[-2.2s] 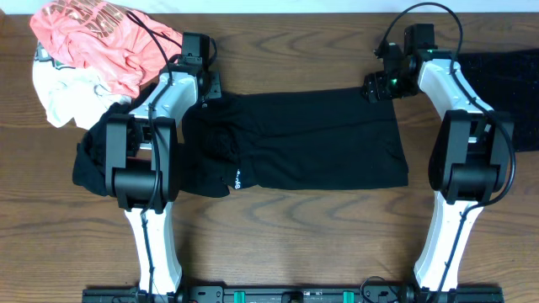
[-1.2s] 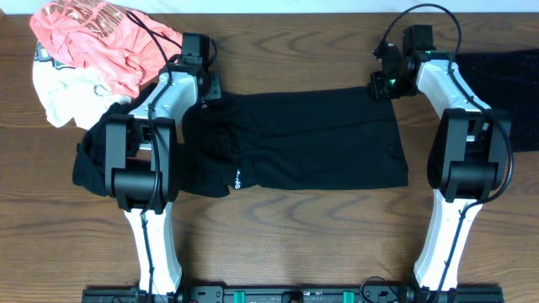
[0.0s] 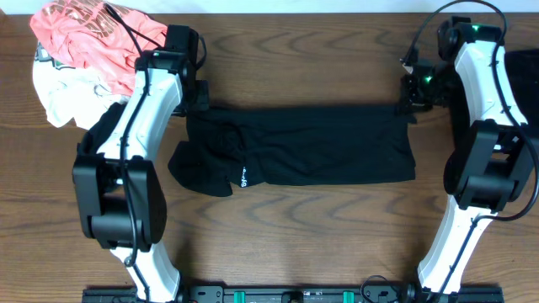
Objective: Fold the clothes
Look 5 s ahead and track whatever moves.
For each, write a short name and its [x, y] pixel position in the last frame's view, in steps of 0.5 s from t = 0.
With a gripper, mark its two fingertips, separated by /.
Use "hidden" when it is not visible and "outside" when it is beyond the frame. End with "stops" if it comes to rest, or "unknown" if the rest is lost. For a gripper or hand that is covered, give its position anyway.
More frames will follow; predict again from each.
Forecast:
black shirt with white logo: [291, 147] [289, 152] [287, 156] [286, 155] [286, 155] [286, 155] [286, 155] [285, 155] [285, 154] [294, 150] [322, 144]
robot's left gripper: [187, 108]/[188, 108] [185, 125]/[186, 125] [178, 136]/[189, 137] [170, 138]/[195, 139] [166, 125]/[196, 124] [179, 110]/[213, 108] [185, 96]/[218, 95] stops
robot's right gripper: [399, 113]/[399, 113] [401, 126]/[401, 126] [393, 143]/[404, 145] [393, 138]/[413, 141] [392, 113]/[418, 118] [406, 121]/[431, 128] [397, 142]/[421, 149] [385, 147]/[402, 151] [388, 149]/[388, 149] [409, 124]/[409, 124] [432, 125]/[432, 125]

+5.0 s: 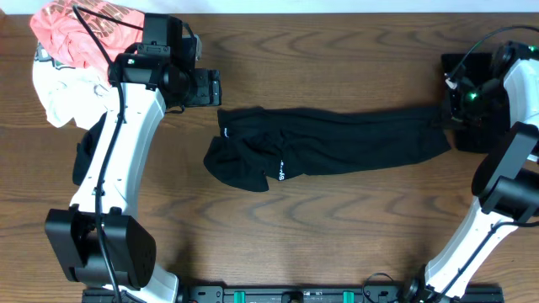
black shirt with white logo: [322, 144] [300, 145] [286, 145] [281, 146] stops
robot's right gripper: [432, 125]/[432, 125] [377, 117]/[377, 117] [313, 122]/[313, 122] [278, 130]/[299, 128] [291, 142]/[310, 139] [289, 146]/[297, 144] [286, 149]/[286, 149] [254, 160]/[270, 152] [253, 156]/[277, 146] [275, 141]/[293, 135] [283, 153]/[287, 152]

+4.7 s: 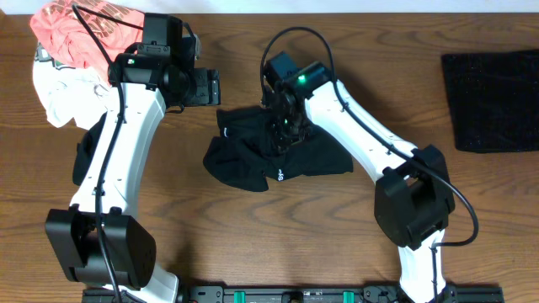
black shirt with white logo: [279, 146] [279, 146] [279, 146] [279, 146] [279, 146] [279, 146] [279, 146] [279, 146] [287, 146] [291, 146] [298, 146]
robot's right gripper: [278, 150]/[291, 145] [275, 156]/[275, 156] [256, 166]/[272, 159] [284, 146]/[309, 138] [318, 142]/[341, 134] [323, 142]/[343, 136] [328, 144]/[338, 141] [338, 143]/[338, 143] [349, 138]/[349, 138] [360, 139]/[360, 139] [371, 136]/[381, 136]

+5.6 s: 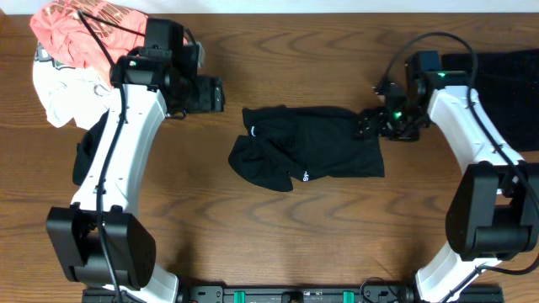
black shirt with white logo: [306, 146] [306, 146] [306, 146] [307, 146] [302, 144] [298, 143] [295, 142] [293, 142] [291, 141] [300, 144] [312, 147]
robot's left gripper: [191, 104]/[224, 102] [220, 150]/[247, 146] [231, 160]/[252, 156] [242, 156]/[259, 154] [237, 167]/[254, 165] [245, 160]/[245, 160] [215, 145]/[216, 145] [215, 144]/[215, 144] [224, 124]/[224, 124] [298, 138]/[299, 138] [325, 139]/[326, 139]
robot's right gripper: [353, 136]/[384, 138] [345, 138]/[376, 138] [345, 137]/[376, 137] [345, 137]/[376, 137] [345, 138]/[376, 138] [345, 138]/[376, 137] [358, 137]/[370, 137] [349, 157]/[349, 157] [346, 161]/[346, 161] stops

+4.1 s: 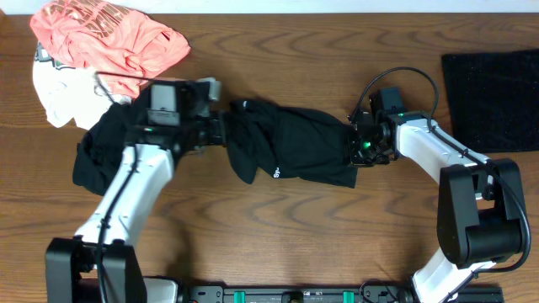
black shirt with white logo: [291, 141] [302, 145] [312, 147] [316, 147] [322, 147] [307, 149] [298, 151] stops
robot's left gripper: [237, 123]/[238, 123] [307, 139]/[308, 139] [324, 142]/[325, 142] [337, 131]/[337, 132] [337, 129]/[367, 154] [319, 108]/[353, 129] [185, 85]/[224, 77] [148, 120]/[182, 98] [147, 128]/[181, 106] [147, 129]/[182, 108] [133, 133]/[164, 107]
robot's right gripper: [346, 161]/[346, 161] [345, 162]/[345, 162] [344, 163]/[344, 163] [377, 101]/[382, 102] [392, 96]/[398, 96] [388, 104]/[396, 105] [324, 121]/[344, 114] [259, 151]/[282, 126] [247, 170]/[267, 143] [235, 185]/[251, 156] [234, 185]/[245, 164]

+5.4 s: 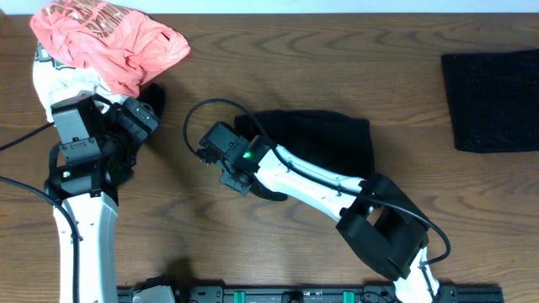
black shirt with white logo: [299, 151] [302, 145] [302, 141] [322, 135] [336, 133] [340, 137] [344, 141] [344, 141] [344, 141] [345, 139] [349, 133]
robot's left gripper: [120, 137]/[149, 107] [121, 140]/[149, 109] [121, 143]/[151, 113] [121, 143]/[152, 114] [124, 145]/[154, 117] stops
robot's right gripper: [240, 169]/[241, 168] [238, 135]/[238, 135] [285, 117]/[285, 117] [340, 108]/[340, 108] [376, 131]/[376, 131] [387, 153]/[409, 158] [388, 114]/[415, 119] [346, 114]/[367, 114] [341, 112]/[352, 109] [356, 97]/[356, 97] [352, 111]/[385, 103]

